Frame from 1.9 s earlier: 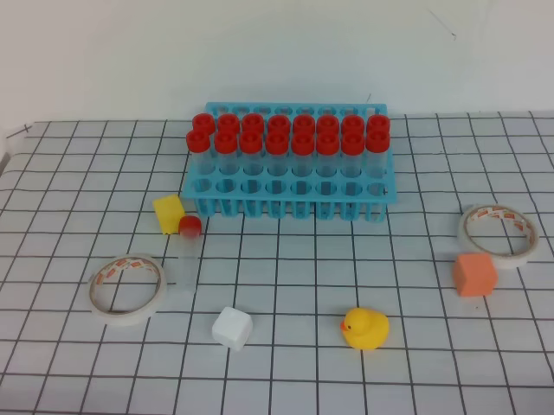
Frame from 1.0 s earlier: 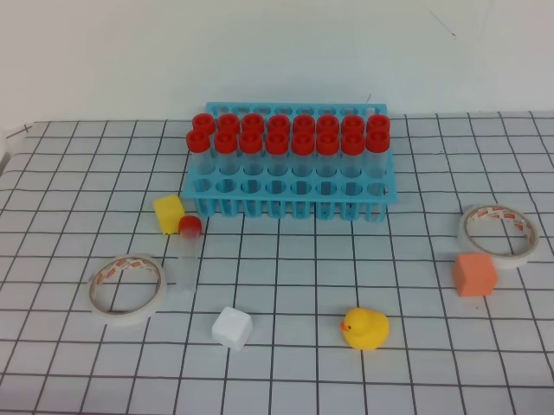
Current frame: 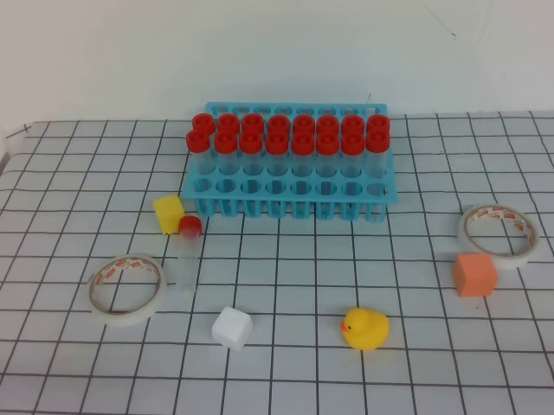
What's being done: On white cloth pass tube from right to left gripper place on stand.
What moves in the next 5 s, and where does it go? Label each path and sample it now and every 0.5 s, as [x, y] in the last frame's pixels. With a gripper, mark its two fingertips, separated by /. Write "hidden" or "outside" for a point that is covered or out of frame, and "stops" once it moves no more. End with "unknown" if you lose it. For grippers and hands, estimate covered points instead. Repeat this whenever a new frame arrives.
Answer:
right gripper: outside outside outside [428, 221]/[424, 207] [312, 240]/[312, 212] [217, 254]/[218, 216] [209, 259]/[205, 224] [177, 253]/[173, 225] [171, 260]/[161, 239] [167, 274]/[167, 247] [164, 288]/[172, 256]

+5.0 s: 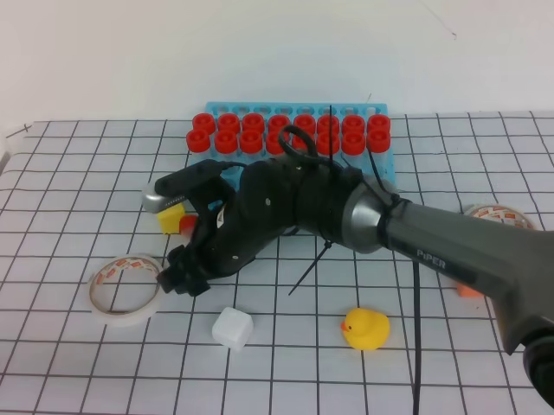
clear tube with red cap: [188, 253] [173, 252] [160, 201] [161, 105] [155, 70] [138, 127] [122, 184] [102, 234] [102, 232] [107, 229] [111, 224]
yellow cube: [170, 214] [158, 211] stops
left gripper: outside outside outside outside outside outside outside [45, 167]/[117, 174] [47, 175]/[111, 175] [46, 182]/[122, 185] [58, 170]/[111, 176]
right gripper: [164, 288]/[172, 256] [169, 288]/[181, 262] [161, 244]/[177, 210] [177, 190]/[177, 137] [179, 174]/[175, 113] [163, 214]/[170, 163] [146, 255]/[165, 213] [126, 292]/[152, 253] [126, 289]/[152, 251] [129, 285]/[156, 248] [135, 283]/[161, 248]

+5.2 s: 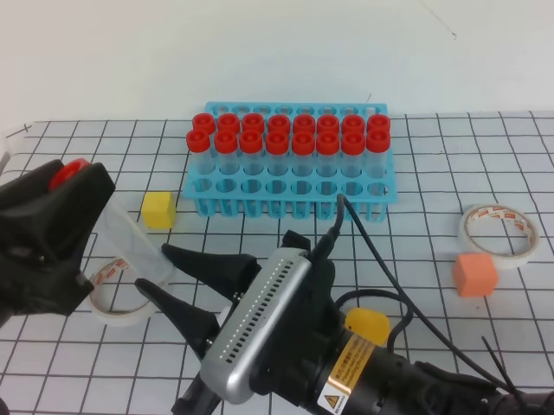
clear tube with red cap: [113, 222] [108, 216] [102, 211] [102, 215] [117, 239] [119, 243] [114, 238] [125, 220] [150, 194] [163, 155] [161, 125]
left gripper: [62, 165]/[106, 173] [57, 158]/[103, 168] [51, 151]/[99, 163] [53, 154]/[102, 167] [73, 176]/[119, 191] [76, 179]/[123, 197] [74, 175]/[122, 196] [89, 160]/[135, 180] [115, 138]/[160, 156] [132, 110]/[172, 118] [130, 84]/[164, 85]
right gripper: [137, 282]/[163, 248] [210, 274]/[230, 241] [282, 267]/[298, 233] [405, 329]/[409, 307] outside outside outside outside outside outside outside

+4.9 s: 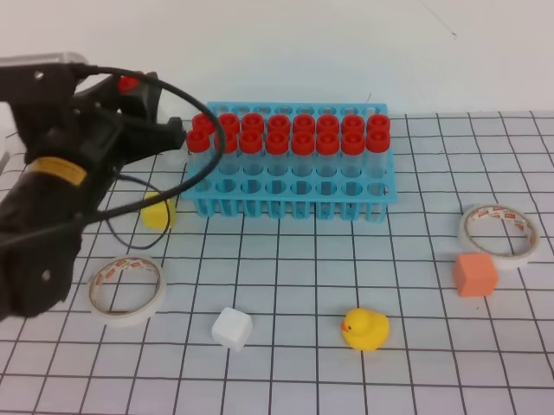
clear tube with red cap: [154, 122] [190, 139] [196, 154] [197, 159] [200, 172] [201, 180] stops
left gripper: [121, 80]/[156, 80] [164, 100]/[196, 105] [172, 116]/[203, 122] [173, 122]/[206, 128] [172, 131]/[214, 138] [134, 102]/[189, 111] [54, 29]/[107, 37] [0, 30]/[28, 40] outside [0, 354]/[12, 358] outside

